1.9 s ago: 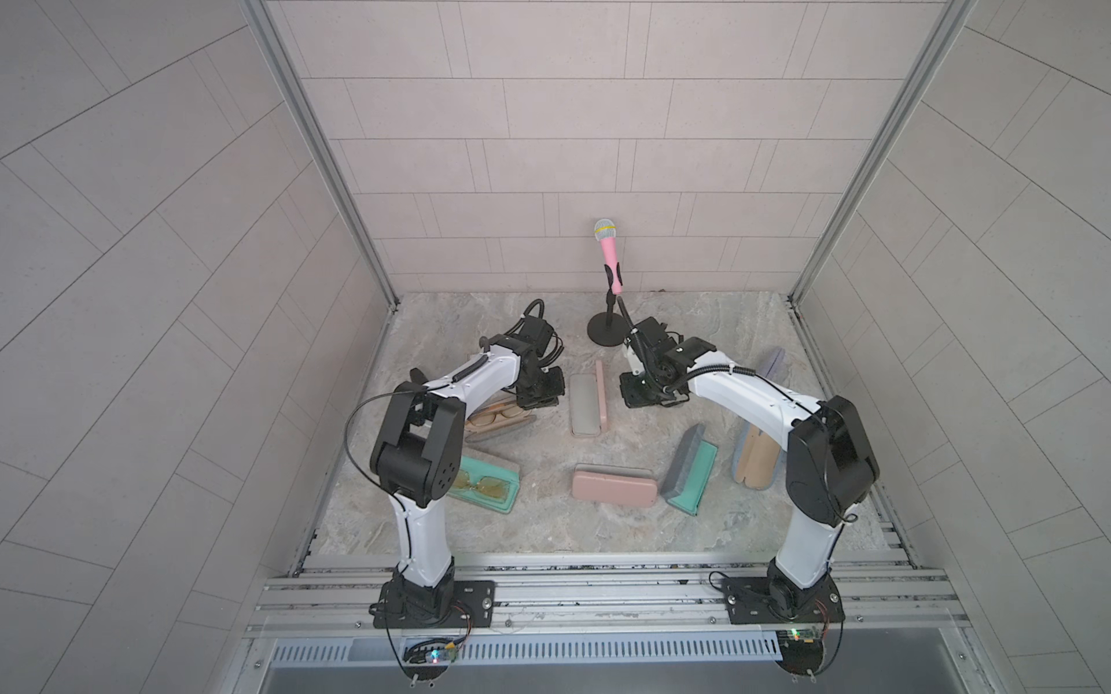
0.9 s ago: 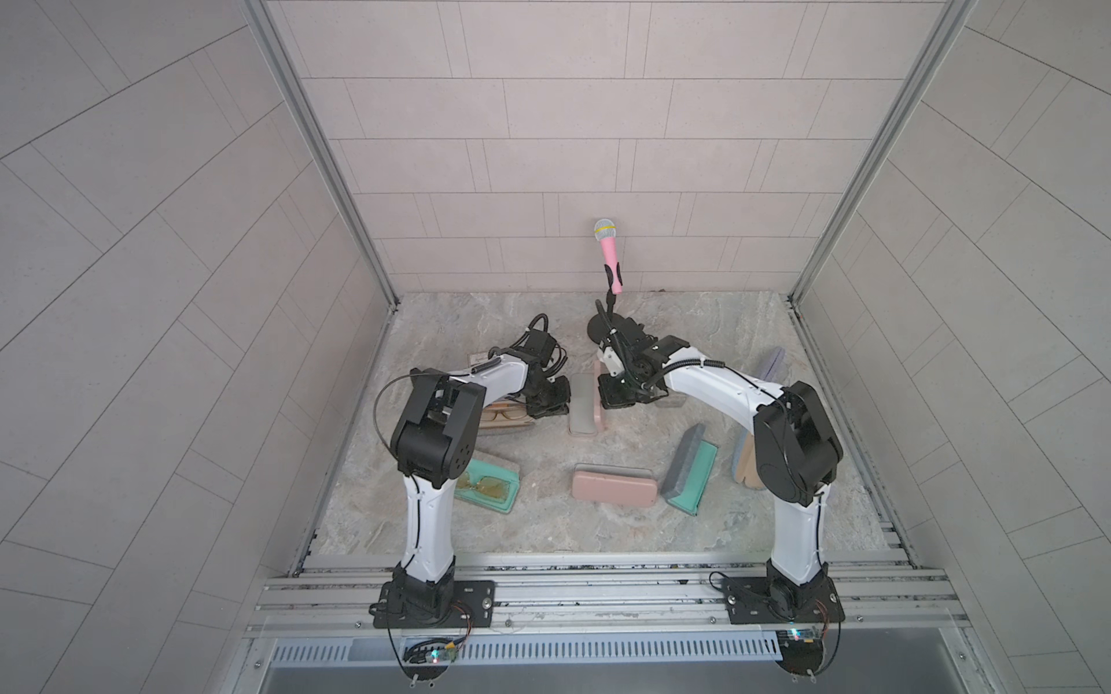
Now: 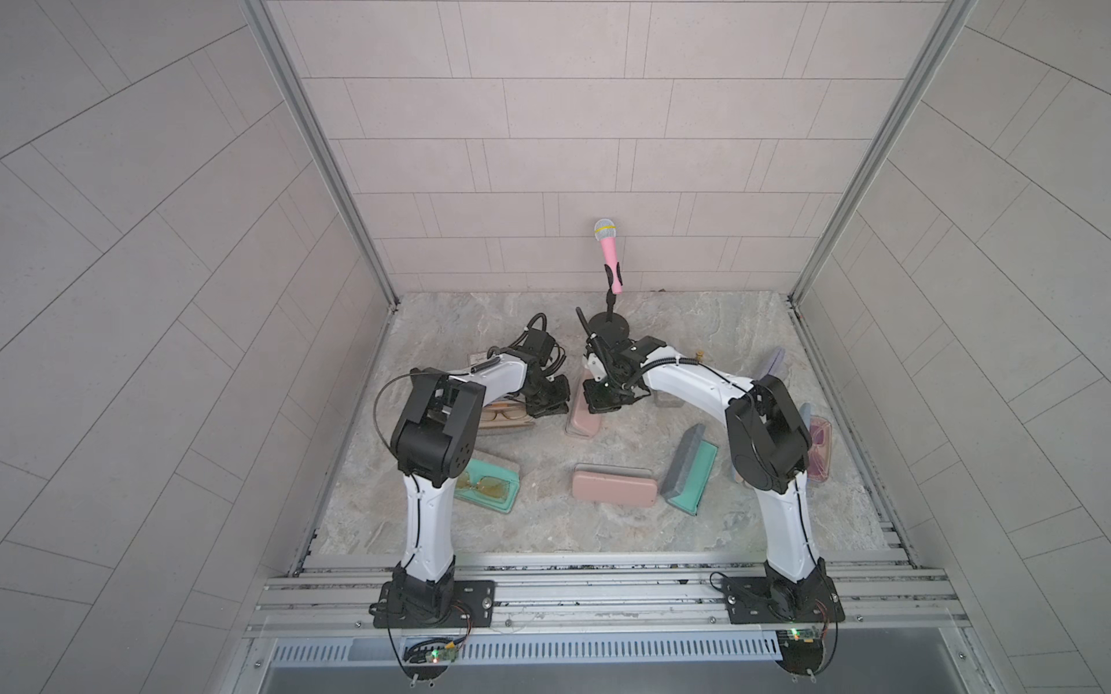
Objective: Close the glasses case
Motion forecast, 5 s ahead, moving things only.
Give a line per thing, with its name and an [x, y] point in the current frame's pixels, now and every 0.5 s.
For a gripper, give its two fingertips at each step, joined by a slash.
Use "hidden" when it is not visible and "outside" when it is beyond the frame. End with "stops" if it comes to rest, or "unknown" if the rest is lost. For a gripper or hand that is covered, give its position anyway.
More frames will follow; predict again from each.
pink glasses case: [587, 404] [587, 404] [587, 404] [589, 403] [594, 401] [599, 400] [620, 391] [643, 380] stops
left gripper: [566, 413]/[566, 406] [566, 413]/[566, 406] [567, 413]/[567, 406] [562, 403]/[570, 395] [544, 398]/[559, 389] [523, 396]/[544, 384] [510, 395]/[535, 382] [508, 399]/[536, 384] [498, 409]/[530, 391] [493, 415]/[524, 391] [495, 415]/[523, 387]
right gripper: [590, 409]/[588, 399] [590, 409]/[588, 399] [587, 409]/[587, 399] [584, 403]/[595, 396] [584, 404]/[607, 397] [586, 407]/[619, 399] [603, 400]/[643, 393] [625, 386]/[667, 382] [608, 395]/[642, 388] [603, 410]/[628, 400] [607, 417]/[631, 407]

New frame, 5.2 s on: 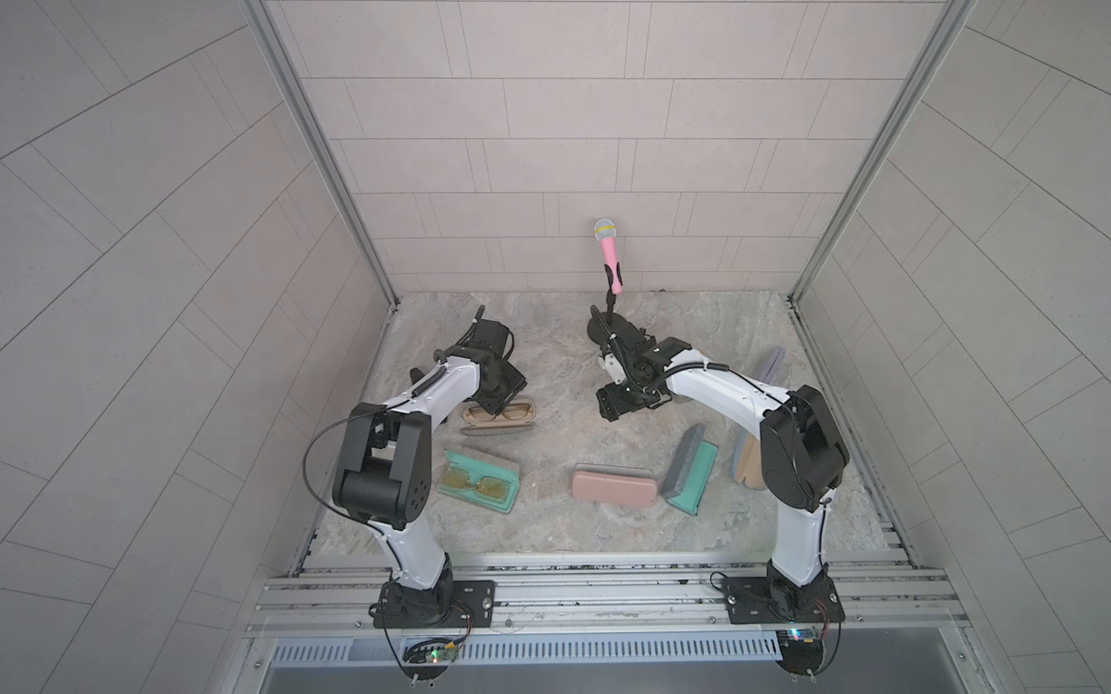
grey case with tan lining and glasses: [498, 415] [498, 415] [498, 415] [498, 415] [500, 413] [509, 408] [551, 396] [568, 392] [579, 391] stops
left gripper: [497, 415]/[523, 385] [495, 416]/[519, 387] [495, 416]/[517, 389] [497, 416]/[517, 390] [498, 416]/[517, 394] [512, 415]/[530, 394] [555, 406]/[573, 388] [573, 402]/[591, 386] [583, 400]/[603, 385] [567, 399]/[589, 383] [536, 398]/[561, 380]
right gripper: [608, 418]/[632, 408] [609, 418]/[634, 408] [609, 418]/[634, 408] [611, 416]/[635, 408] [613, 415]/[637, 406] [616, 413]/[641, 406] [631, 414]/[657, 409] [636, 413]/[662, 409] [640, 412]/[666, 408] [636, 407]/[661, 403] [629, 399]/[653, 394]

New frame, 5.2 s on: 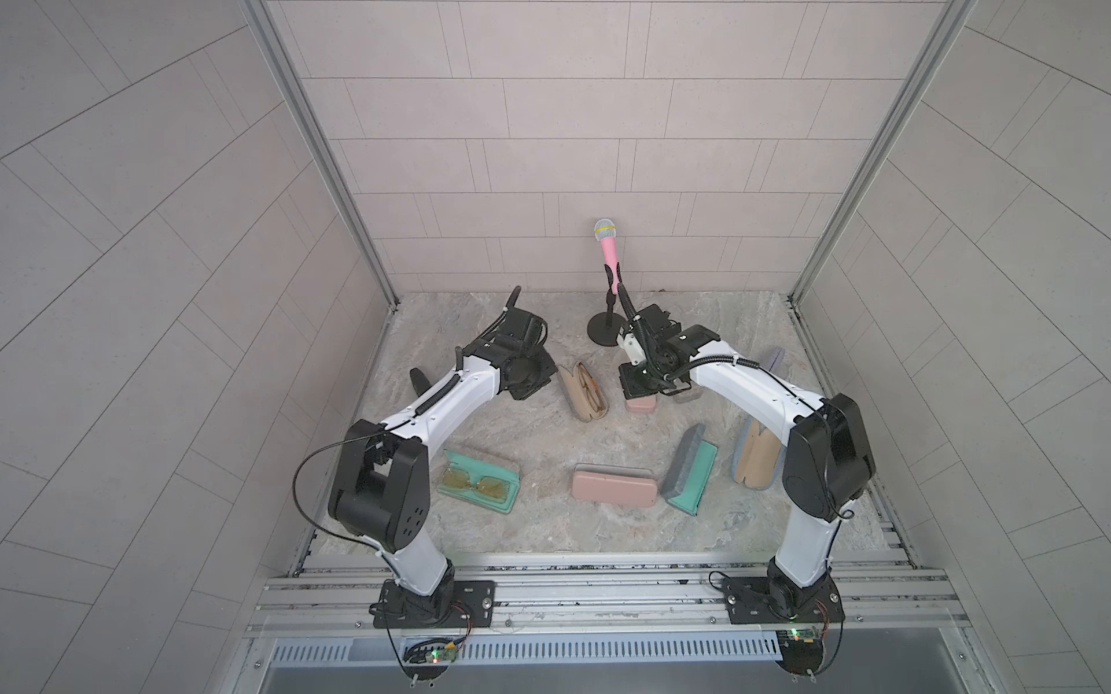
left gripper: [524, 397]/[550, 378] [522, 418]/[546, 402] [530, 421]/[554, 405] [536, 418]/[560, 403] [540, 416]/[564, 401] [546, 416]/[570, 402] [550, 413]/[575, 401] [549, 410]/[575, 398] [549, 408]/[575, 396] [514, 409]/[540, 392] [497, 415]/[523, 396]
right gripper: [627, 396]/[649, 390] [613, 395]/[632, 390] [606, 396]/[624, 390] [601, 398]/[618, 393] [597, 401]/[614, 396] [596, 398]/[613, 393] [594, 399]/[611, 394] [595, 404]/[614, 398] [597, 409]/[616, 403] [578, 404]/[606, 395] [568, 406]/[602, 396]

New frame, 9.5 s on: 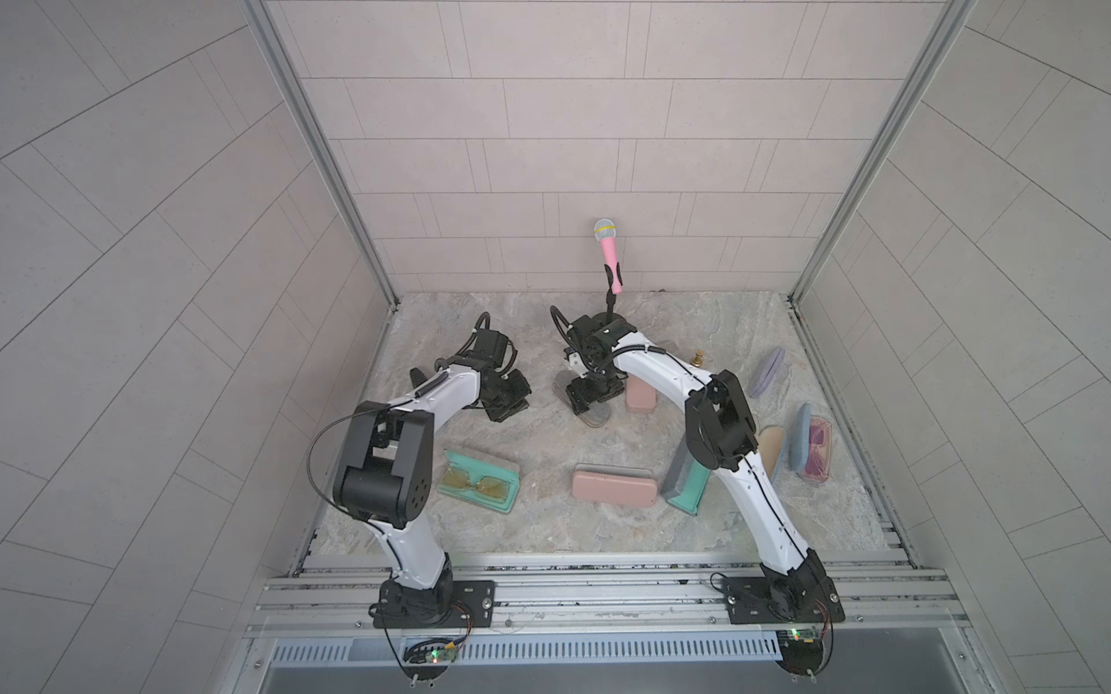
grey case with tan lining and glasses: [583, 399] [583, 399] [595, 389] [590, 367] [587, 351] [587, 344] [586, 343] [588, 346] [596, 353] stops
left gripper: [500, 420]/[526, 404] [502, 420]/[528, 404] [557, 387]/[566, 370] [565, 358]/[569, 337] [572, 351]/[575, 327] [575, 351]/[578, 329] [576, 345]/[580, 331] [579, 343]/[584, 335] [586, 348]/[589, 342] stops
right gripper: [578, 413]/[606, 396] [580, 413]/[606, 396] [590, 399]/[599, 382] [584, 374]/[591, 361] [581, 357]/[586, 347] [581, 349]/[585, 341] [584, 347]/[586, 340] [587, 349]/[589, 342] [590, 356]/[594, 349] stops

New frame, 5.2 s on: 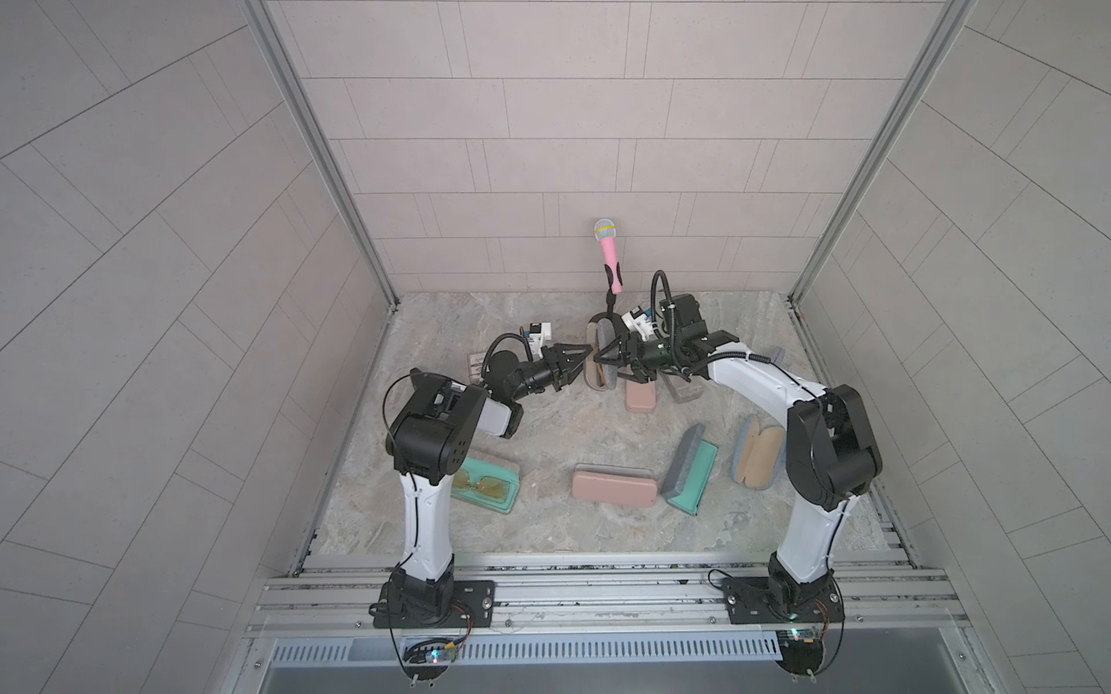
grey case with tan lining and glasses: [601, 356] [598, 356] [595, 357] [594, 357] [592, 361] [585, 368] [579, 375] [578, 378] [579, 381] [585, 383] [592, 382]
left gripper: [590, 352]/[592, 347] [590, 354]/[592, 348] [590, 355]/[592, 350] [590, 357]/[592, 352] [585, 362]/[587, 355] [572, 372]/[577, 359] [560, 382]/[567, 362] [554, 384]/[559, 363] [546, 380]/[549, 360] stops
right gripper: [594, 361]/[597, 354] [592, 360]/[596, 353] [591, 359]/[594, 352] [590, 359]/[594, 352] [590, 363]/[594, 356] [588, 370]/[591, 362] [582, 377]/[585, 369] [579, 379]/[583, 370] [578, 381]/[582, 372] [587, 382]/[590, 373] [595, 383]/[595, 375]

